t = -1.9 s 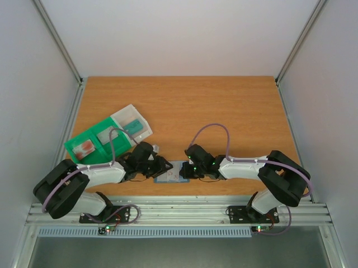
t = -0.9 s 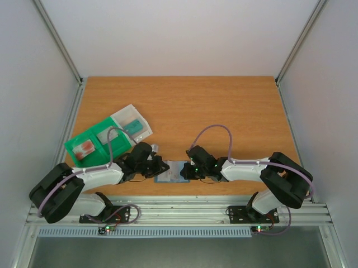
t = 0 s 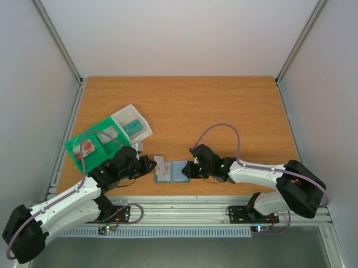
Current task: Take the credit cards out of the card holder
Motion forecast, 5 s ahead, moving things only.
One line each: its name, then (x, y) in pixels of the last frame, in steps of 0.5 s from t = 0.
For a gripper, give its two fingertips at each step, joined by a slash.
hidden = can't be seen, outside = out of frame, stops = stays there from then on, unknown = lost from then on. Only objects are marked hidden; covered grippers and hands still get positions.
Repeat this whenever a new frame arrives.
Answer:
white patterned credit card: (159, 165) (158, 159) (165, 150) (168, 150) (171, 154) (183, 167) (180, 181) (178, 181) (177, 179) (178, 170) (167, 157)
robot's left gripper: (156, 163)/(156, 163) (155, 157)/(155, 157) (160, 149)/(160, 149) (164, 148)/(164, 148) (163, 153)/(164, 151) (161, 162)/(166, 161) (166, 174)/(168, 175) (167, 179)/(167, 180) (168, 179)/(168, 179) (168, 172)/(168, 172) (162, 156)/(162, 156)
robot's right gripper: (181, 171)/(183, 170) (178, 167)/(180, 166) (171, 161)/(179, 158) (169, 156)/(173, 154) (173, 159)/(173, 159) (188, 171)/(188, 171) (187, 185)/(187, 185) (183, 184)/(183, 184) (183, 183)/(184, 180) (185, 181)/(193, 164) (196, 171)/(209, 155)

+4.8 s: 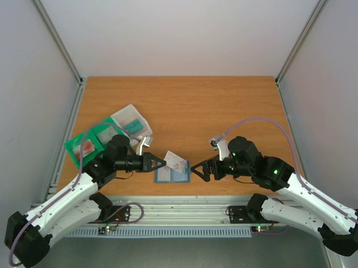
white patterned credit card: (176, 161) (150, 149) (125, 137) (109, 132) stops
robot's left gripper: (166, 163)/(166, 163) (145, 145)/(145, 145) (120, 139)/(120, 139) (106, 135)/(106, 135) (103, 133)/(103, 133) (103, 129)/(103, 129) (104, 129)/(104, 129) (104, 129)/(104, 129) (104, 131)/(104, 131) (103, 133)/(105, 131) (99, 130)/(104, 125)
robot's right gripper: (192, 173)/(204, 157) (200, 169)/(214, 154) (200, 171)/(214, 156) (196, 171)/(210, 158) (195, 172)/(209, 158) (194, 171)/(208, 157) (194, 171)/(208, 157) stops

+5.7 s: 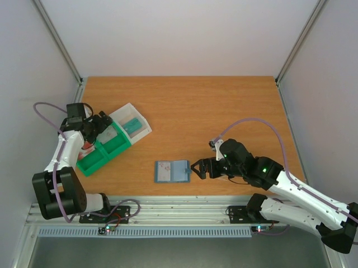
white patterned credit card: (164, 171) (164, 171) (164, 171) (164, 171) (164, 171) (165, 172) (165, 172) (168, 172) (170, 172) stops
robot's left gripper: (98, 132)/(112, 119) (111, 139)/(124, 128) (134, 147)/(143, 141) (140, 154)/(148, 150) (149, 159)/(155, 157) (155, 163)/(159, 162) (159, 167)/(161, 166) (163, 167)/(164, 166) (163, 165)/(164, 165) (167, 168)/(167, 168) (164, 169)/(164, 169)
robot's right gripper: (192, 171)/(206, 159) (188, 173)/(203, 162) (185, 168)/(199, 161) (179, 169)/(185, 166) (176, 173)/(181, 171) (182, 176)/(187, 174) (183, 173)/(188, 171) (174, 169)/(178, 168) stops

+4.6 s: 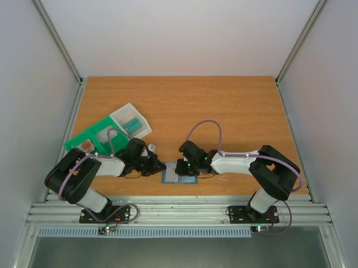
white patterned credit card: (172, 172) (171, 173) (172, 173) (172, 172) (173, 172) (173, 172) (175, 172) (177, 171) (181, 170) (181, 169) (177, 160)
robot's left gripper: (167, 168)/(167, 168) (164, 169)/(164, 169) (163, 168)/(164, 168) (165, 169)/(166, 169) (167, 171)/(167, 170) (167, 170)/(167, 170) (166, 170)/(166, 170) (166, 170)/(166, 170) (164, 170)/(168, 168) (164, 164)/(170, 160) (166, 159)/(171, 153)
robot's right gripper: (175, 171)/(177, 170) (176, 170)/(176, 170) (176, 170)/(177, 169) (175, 170)/(177, 169) (176, 170)/(177, 169) (176, 169)/(176, 169) (179, 169)/(179, 169) (181, 167)/(181, 167) (184, 167)/(184, 167) (185, 166)/(185, 166) (181, 158)/(181, 158)

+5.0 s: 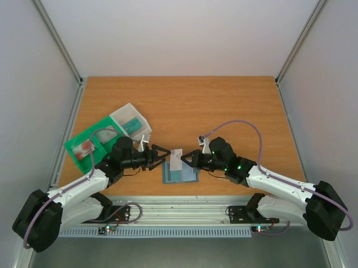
white patterned credit card: (176, 160) (173, 157) (175, 161) (174, 167) (174, 171) (174, 173) (174, 169) (168, 147) (167, 135) (164, 133) (163, 134)
robot's left gripper: (166, 159)/(171, 153) (170, 153)/(170, 153) (173, 156)/(173, 156) (174, 162)/(174, 162) (172, 166)/(172, 166) (173, 167)/(173, 167) (169, 159)/(172, 158) (154, 152)/(159, 147) (156, 144)/(157, 140) (158, 143)/(159, 140) (158, 141)/(158, 141)
robot's right gripper: (181, 157)/(181, 157) (179, 155)/(179, 155) (185, 157)/(188, 154) (184, 165)/(187, 159) (181, 163)/(185, 157) (177, 164)/(179, 161) (179, 160)/(179, 160) (176, 138)/(176, 138) (177, 130)/(177, 130) (173, 129)/(173, 129) (173, 131)/(173, 131)

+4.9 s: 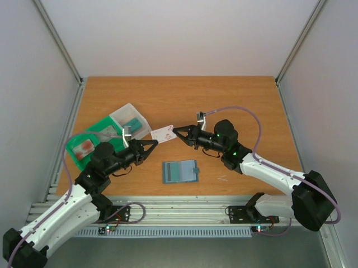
white patterned credit card: (163, 134) (164, 138) (156, 129) (129, 126) (109, 132) (105, 134) stops
robot's left gripper: (158, 142)/(158, 142) (158, 144)/(158, 144) (151, 133)/(151, 133) (126, 130)/(126, 130) (107, 135)/(107, 135) (104, 134)/(104, 134) (105, 132)/(105, 132) (103, 133)/(104, 131) (100, 131)/(102, 128) (100, 133)/(104, 128) (103, 132)/(111, 122)
robot's right gripper: (173, 130)/(173, 130) (175, 136)/(178, 136) (181, 148)/(190, 141) (186, 156)/(196, 146) (187, 158)/(196, 149) (187, 159)/(197, 150) (189, 160)/(199, 150) (189, 159)/(199, 150) (190, 160)/(200, 151) (191, 161)/(202, 152) (196, 166)/(211, 158)

